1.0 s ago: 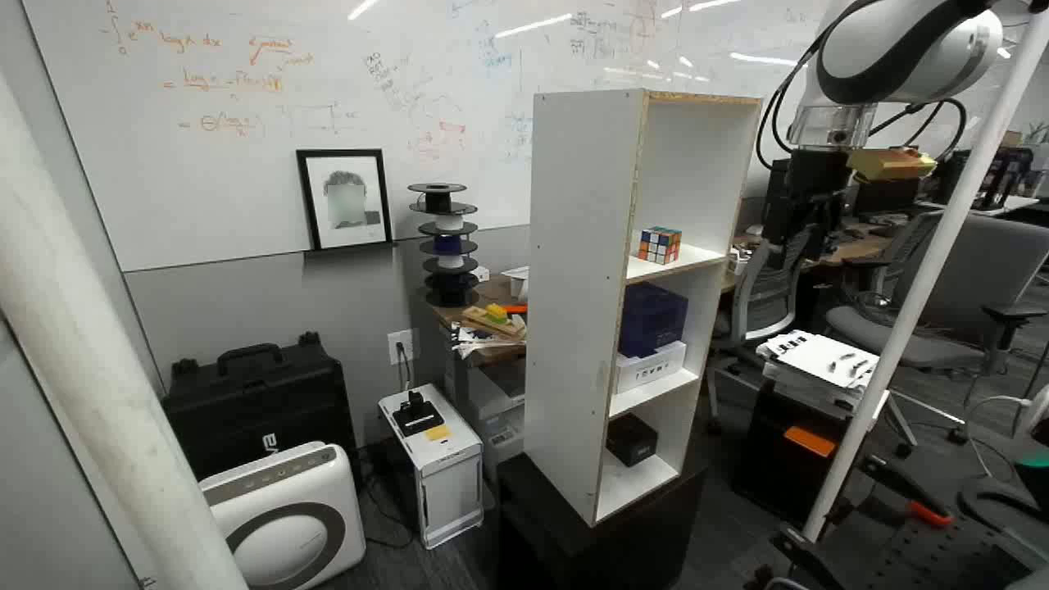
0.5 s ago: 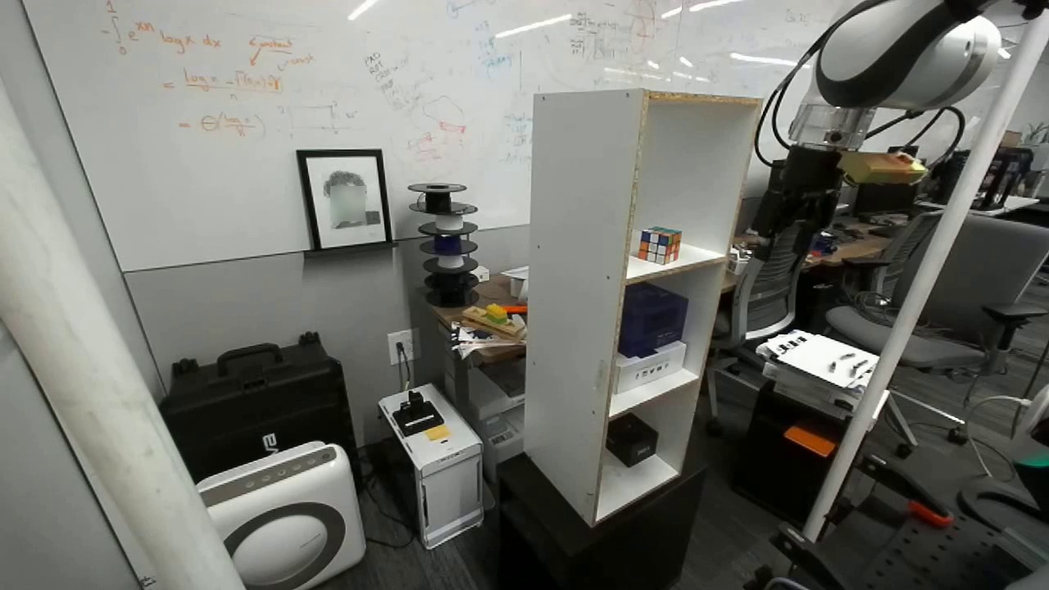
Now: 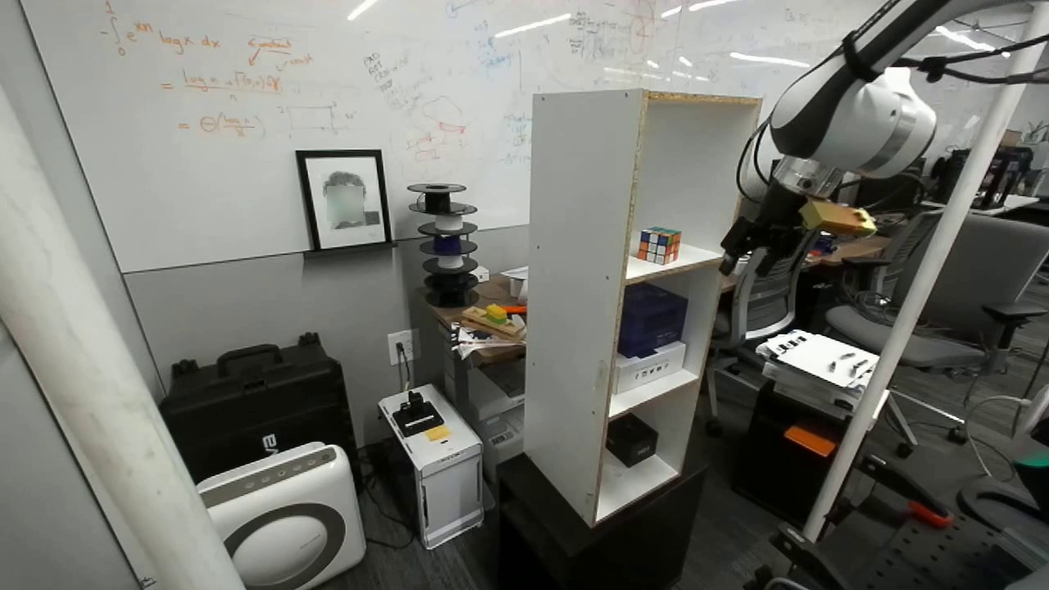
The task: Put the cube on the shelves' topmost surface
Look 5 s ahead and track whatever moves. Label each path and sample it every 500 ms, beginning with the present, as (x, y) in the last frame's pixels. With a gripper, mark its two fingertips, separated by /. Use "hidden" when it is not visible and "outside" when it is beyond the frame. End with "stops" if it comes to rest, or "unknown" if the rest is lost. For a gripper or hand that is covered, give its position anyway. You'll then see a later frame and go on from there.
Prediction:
Rubik's cube: (659, 246) (659, 246) (659, 246) (659, 244) (723, 225) (800, 194) (832, 61) (765, 33) (673, 69) (653, 76) (651, 77)
gripper: (758, 277)/(724, 275) (701, 263)/(671, 262) (676, 249)/(648, 248) (665, 254)/(645, 253) (730, 235)/(709, 236) (803, 214)/(783, 210) (856, 84)/(836, 64) (768, 44)/(745, 20) (671, 96)/(647, 77) (669, 108)/(632, 88) (701, 99)/(659, 79)

